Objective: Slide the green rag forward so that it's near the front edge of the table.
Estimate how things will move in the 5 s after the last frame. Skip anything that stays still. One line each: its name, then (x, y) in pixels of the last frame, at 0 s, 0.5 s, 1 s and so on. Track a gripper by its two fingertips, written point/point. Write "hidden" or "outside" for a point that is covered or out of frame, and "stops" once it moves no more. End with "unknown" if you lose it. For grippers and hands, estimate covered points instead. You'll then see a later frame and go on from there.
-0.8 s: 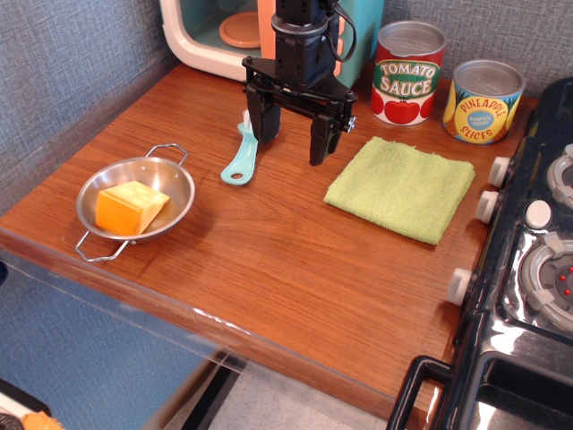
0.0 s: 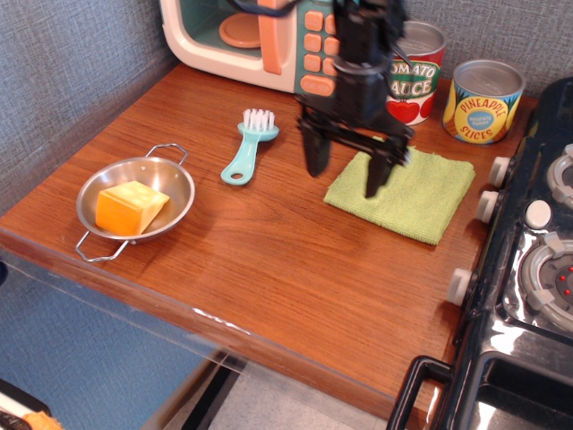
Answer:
green rag: (401, 188) (401, 188) (401, 188) (401, 189) (388, 200) (348, 245) (334, 266) (333, 273) (335, 275) stops
black robot gripper: (315, 176)/(371, 197) (355, 176)/(412, 198) (367, 177)/(422, 198) (368, 179)/(423, 200) (355, 190)/(408, 212) (312, 231)/(368, 256) (296, 252)/(354, 279) (297, 256)/(354, 286) (298, 206)/(359, 237) (289, 174)/(354, 202) (283, 173)/(347, 199)

